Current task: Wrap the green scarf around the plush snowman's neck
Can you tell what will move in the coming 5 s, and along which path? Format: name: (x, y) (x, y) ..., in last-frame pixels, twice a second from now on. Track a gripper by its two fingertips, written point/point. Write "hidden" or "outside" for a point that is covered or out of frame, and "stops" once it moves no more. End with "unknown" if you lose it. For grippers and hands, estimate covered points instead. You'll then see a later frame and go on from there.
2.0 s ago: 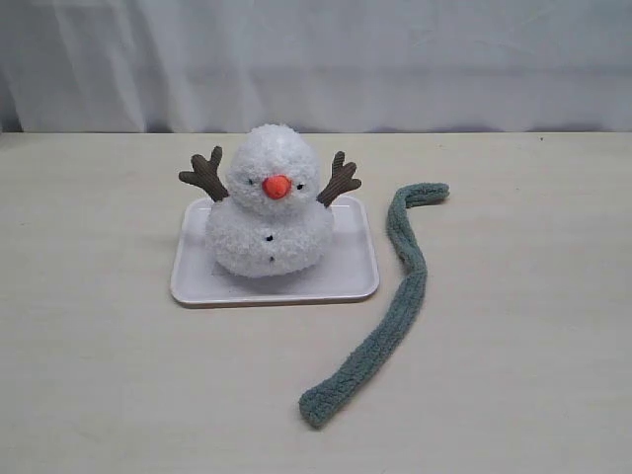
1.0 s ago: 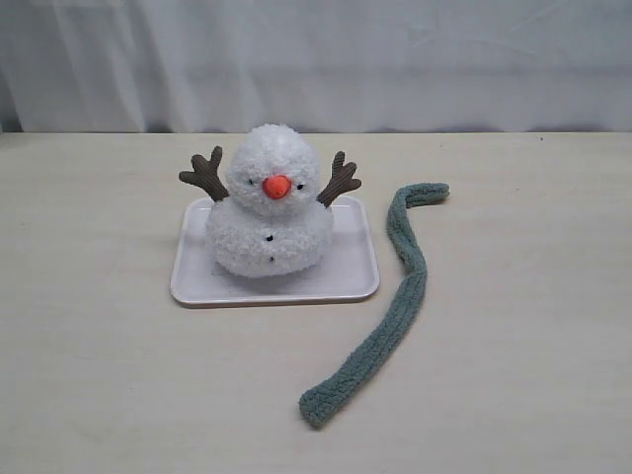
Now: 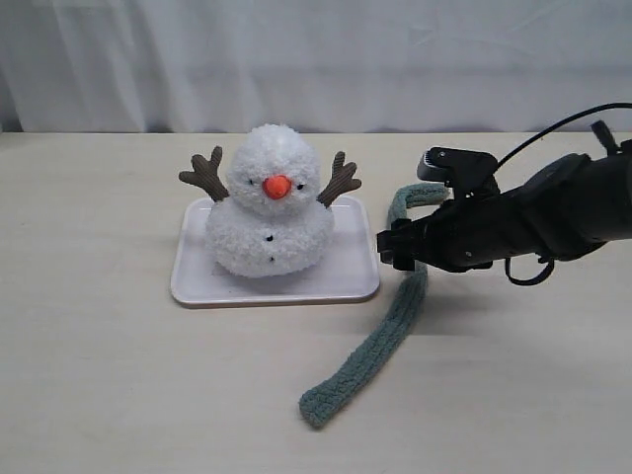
green scarf: (391, 310) (391, 310) (391, 310) (391, 310) (391, 310) (391, 310) (392, 310) (397, 303) (370, 254) (295, 185) (266, 175)
robot's right gripper: (384, 254)/(438, 256) (389, 240)/(434, 235) (423, 162)/(456, 140) (557, 165)/(597, 144) (406, 202)/(426, 199) (408, 245)/(450, 240) (394, 267)/(438, 262) (412, 278)/(416, 278) (394, 190)/(398, 188) (294, 137)/(298, 132) (246, 103)/(246, 96)

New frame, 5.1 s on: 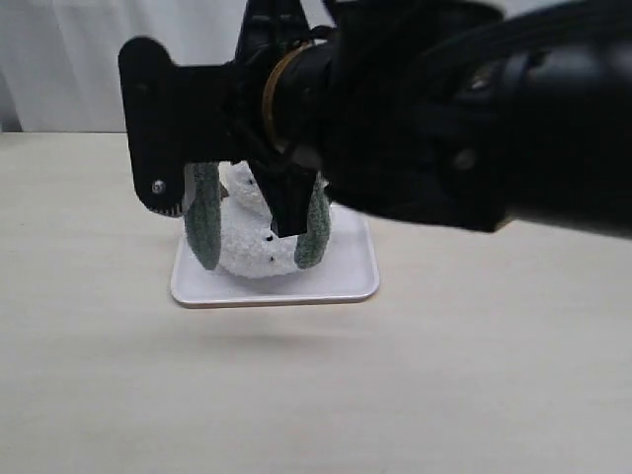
green scarf: (260, 173) (258, 197) (268, 189) (268, 185) (269, 197) stops
robot's right gripper: (242, 107)/(241, 100) (272, 105)/(271, 100) (270, 104)/(270, 99) (260, 97)/(259, 92) (272, 114)/(271, 110) (267, 134)/(273, 84) (248, 131)/(294, 99) (274, 129)/(329, 116) (282, 114)/(300, 111) (269, 116)/(273, 115) (271, 128)/(275, 128)

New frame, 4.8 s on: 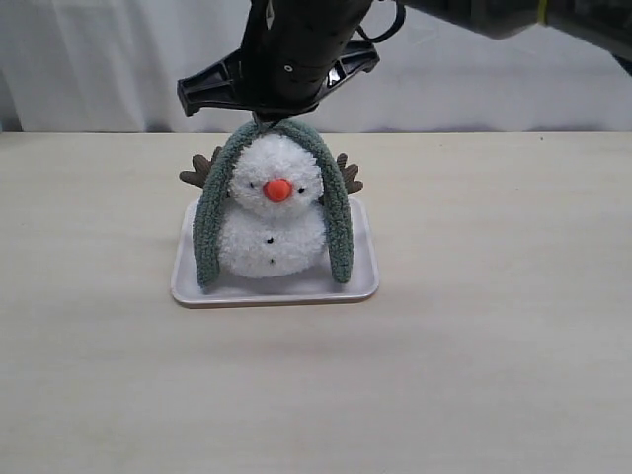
robot's right gripper: (261, 121)/(265, 120) (267, 125)/(271, 124) (278, 136)/(282, 135) (291, 146)/(295, 145) (273, 117)/(305, 112) (310, 95)/(343, 89) (317, 113)/(320, 112) (295, 149)/(298, 148) (321, 143)/(331, 139) (337, 175)/(357, 166) (345, 210)/(365, 200)

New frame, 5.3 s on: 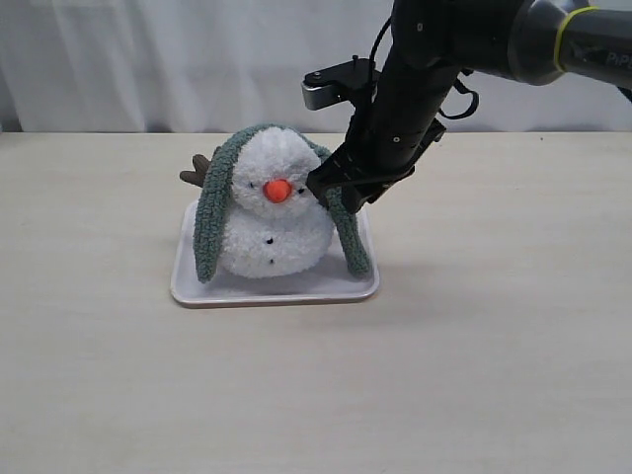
green scarf: (275, 197) (275, 197) (275, 197) (276, 196) (275, 194) (266, 196) (257, 199) (252, 202) (255, 200) stops
plush snowman: (271, 208) (271, 208) (271, 208) (271, 208) (270, 207) (268, 208) (264, 209) stops
robot's right gripper: (345, 209)/(364, 199) (342, 210)/(363, 200) (330, 204)/(367, 181) (328, 224)/(361, 203) (341, 219)/(345, 217) (315, 194)/(318, 193) (295, 237)/(298, 237) (285, 248)/(313, 245) (277, 199)/(323, 195) (291, 176)/(310, 170) (261, 96)/(264, 95)

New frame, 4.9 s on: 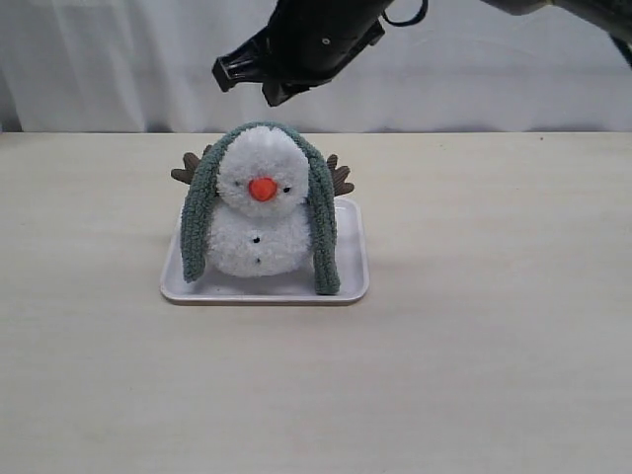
green scarf: (258, 199) (258, 199) (271, 214) (281, 224) (278, 218) (278, 218) (278, 218) (277, 218) (278, 216) (280, 215) (285, 221)
plush snowman: (260, 207) (260, 207) (268, 219) (275, 226) (274, 218) stops
white rectangular tray: (268, 251) (268, 251) (270, 258) stops
robot's right gripper: (270, 101)/(274, 99) (235, 137)/(238, 136) (236, 171)/(239, 170) (215, 194)/(218, 193) (206, 152)/(229, 146) (187, 183)/(228, 171) (176, 232)/(219, 211) (188, 274)/(232, 260) (187, 280)/(214, 273) (221, 263)/(225, 262) (236, 277)/(240, 275)

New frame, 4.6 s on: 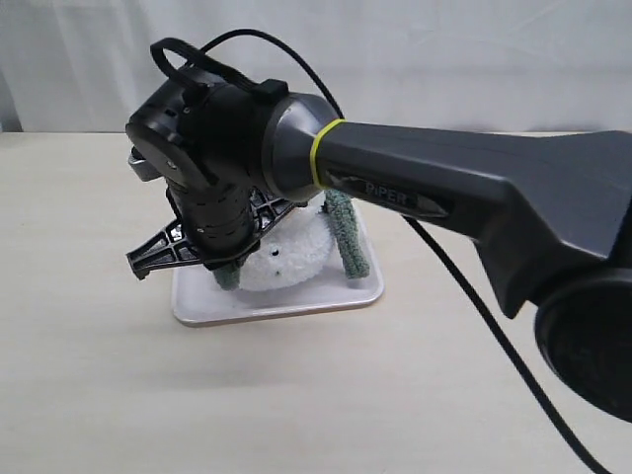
green scarf: (281, 214) (286, 223) (291, 226) stops
robot's right gripper: (231, 263)/(235, 261) (241, 283)/(245, 281) (281, 303)/(284, 300) (300, 309)/(303, 306) (282, 310)/(321, 272) (329, 187)/(384, 159) (364, 209)/(417, 205) (343, 222)/(356, 219) (363, 193)/(374, 189) (346, 240)/(391, 213) (345, 260)/(363, 245)

